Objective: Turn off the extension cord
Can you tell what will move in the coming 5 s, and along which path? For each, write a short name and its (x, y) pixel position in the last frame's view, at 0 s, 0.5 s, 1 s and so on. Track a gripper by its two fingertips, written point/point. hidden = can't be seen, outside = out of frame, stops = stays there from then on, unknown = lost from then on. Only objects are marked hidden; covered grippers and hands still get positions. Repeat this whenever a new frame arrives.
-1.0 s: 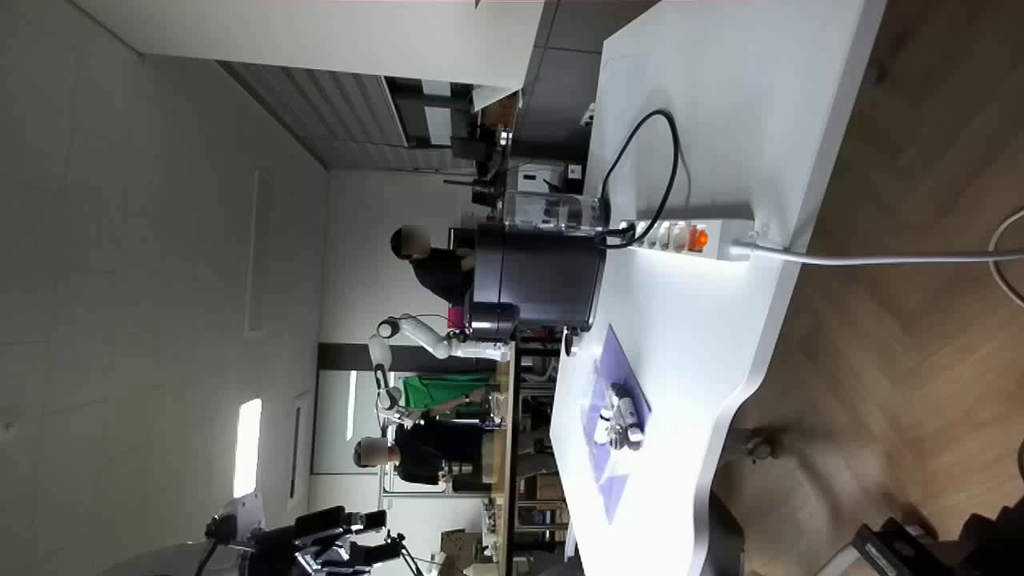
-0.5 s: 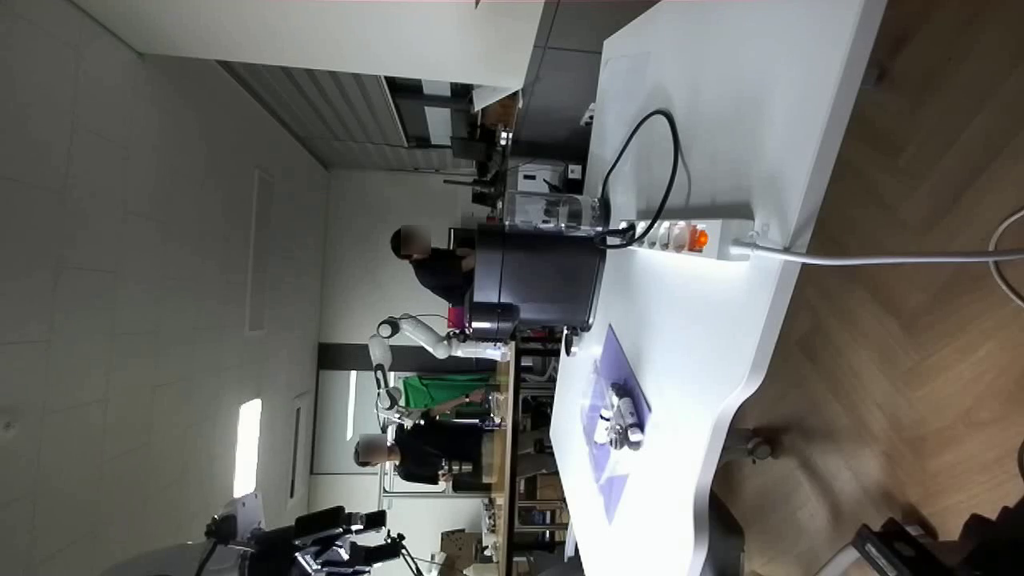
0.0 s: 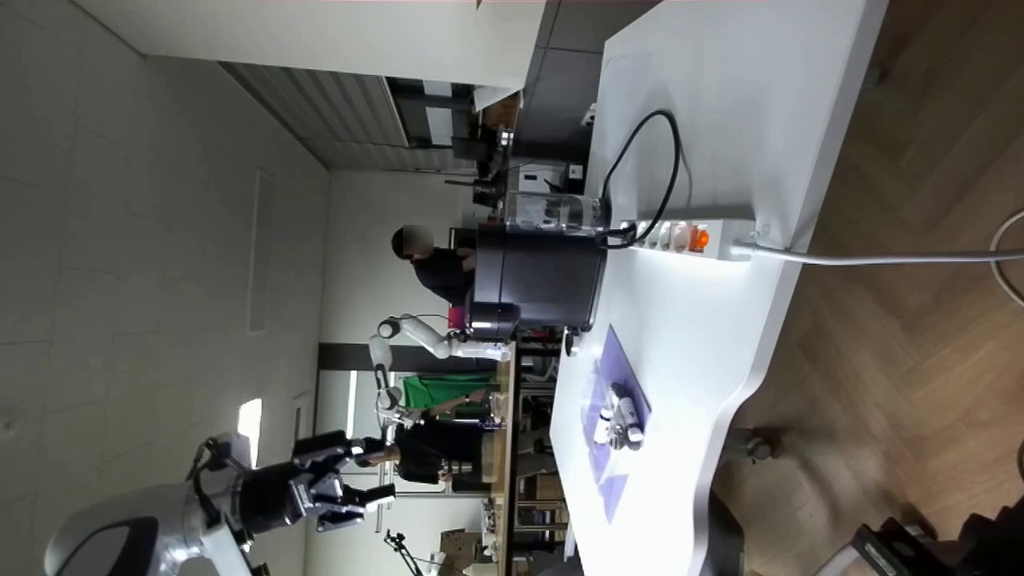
gripper: (383, 445)/(393, 488) (414, 363)/(417, 386) (419, 353)/(419, 354) (418, 352)/(418, 353) (419, 344)/(419, 344) (428, 285)/(428, 285) (495, 247)/(495, 248) (550, 229)/(550, 229) (549, 230)/(549, 231) (592, 223)/(592, 224) (648, 223)/(648, 224)

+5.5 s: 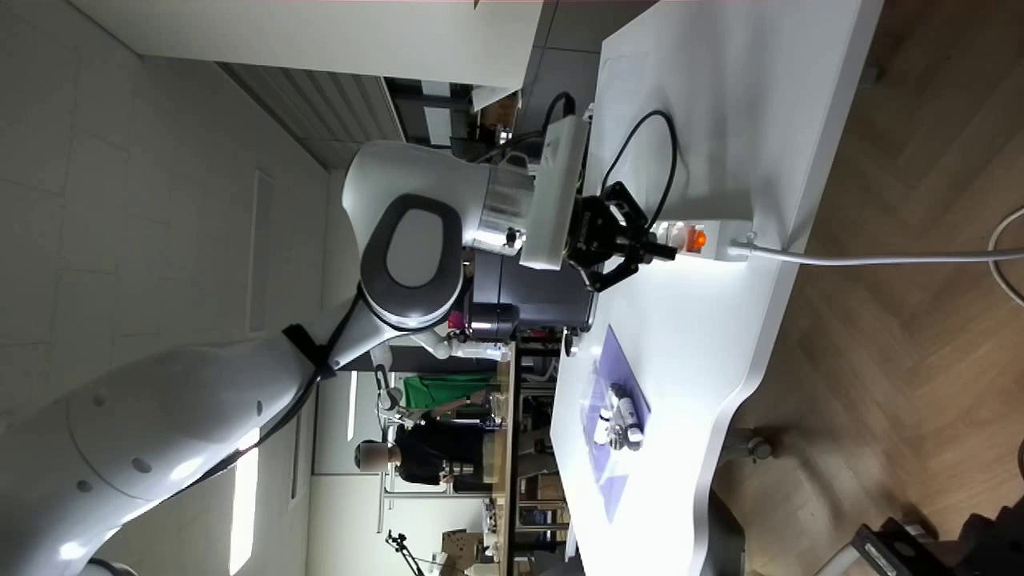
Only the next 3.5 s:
gripper: (674, 252)/(674, 252) (684, 252)/(684, 253) (697, 239)/(697, 240) (700, 235)/(700, 236) (701, 236)/(701, 237) (699, 242)/(699, 243) (652, 267)/(652, 268) (523, 244)/(525, 262)

